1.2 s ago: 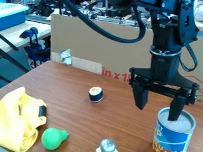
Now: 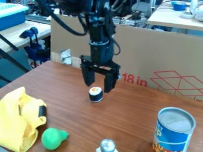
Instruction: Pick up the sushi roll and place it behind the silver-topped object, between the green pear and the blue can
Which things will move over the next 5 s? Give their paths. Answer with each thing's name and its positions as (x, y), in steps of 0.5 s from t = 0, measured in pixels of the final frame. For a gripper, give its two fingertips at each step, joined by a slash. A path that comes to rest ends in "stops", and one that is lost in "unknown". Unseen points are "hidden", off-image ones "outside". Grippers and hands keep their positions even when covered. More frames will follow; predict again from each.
sushi roll: (96, 95) (96, 95) (96, 95) (97, 96) (96, 98) (97, 94) (107, 103) (120, 115) (122, 124) (108, 128) (105, 137)
black robot gripper: (88, 86)/(107, 92) (89, 85)/(105, 90) (93, 85)/(108, 91) (91, 96)/(105, 100) (87, 103)/(101, 107) (91, 100)/(100, 103) (101, 110)/(111, 113) (113, 124)/(124, 128) (113, 133)/(126, 137) (99, 138)/(111, 141) (96, 147)/(111, 149)

